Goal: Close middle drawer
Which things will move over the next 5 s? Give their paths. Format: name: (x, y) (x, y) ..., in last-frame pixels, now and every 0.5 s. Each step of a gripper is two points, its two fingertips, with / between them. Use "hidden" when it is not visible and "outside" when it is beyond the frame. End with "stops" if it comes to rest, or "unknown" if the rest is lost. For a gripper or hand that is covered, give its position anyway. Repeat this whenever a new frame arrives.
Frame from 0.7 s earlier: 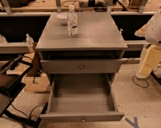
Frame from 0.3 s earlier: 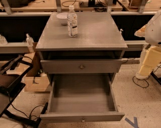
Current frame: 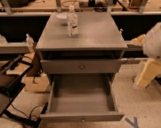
gray middle drawer: (82, 97) (82, 97) (82, 97) (82, 97) (82, 97) (82, 97) (82, 97) (82, 97) (82, 97) (82, 96) (82, 94)
robot gripper with yellow fingers: (131, 41)/(137, 87) (126, 67)/(126, 108) (124, 76)/(119, 114) (123, 77)/(117, 112) (119, 87)/(112, 117) (112, 103)/(107, 123) (107, 121)/(106, 127) (108, 126)/(108, 127) (104, 124)/(104, 124) (100, 118)/(100, 120) (100, 115)/(99, 116)

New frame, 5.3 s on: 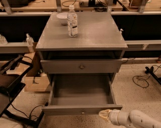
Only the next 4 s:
gray middle drawer: (82, 92) (82, 89) (82, 85) (82, 83) (82, 82) (82, 80) (82, 80) (82, 78) (81, 75)
robot gripper with yellow fingers: (99, 113)/(99, 114) (96, 109)/(95, 110) (93, 105)/(93, 107) (90, 102)/(90, 103) (87, 99)/(87, 101) (88, 96)/(87, 98) (88, 94)/(88, 96) (89, 93)/(88, 95) (89, 90)/(89, 92)

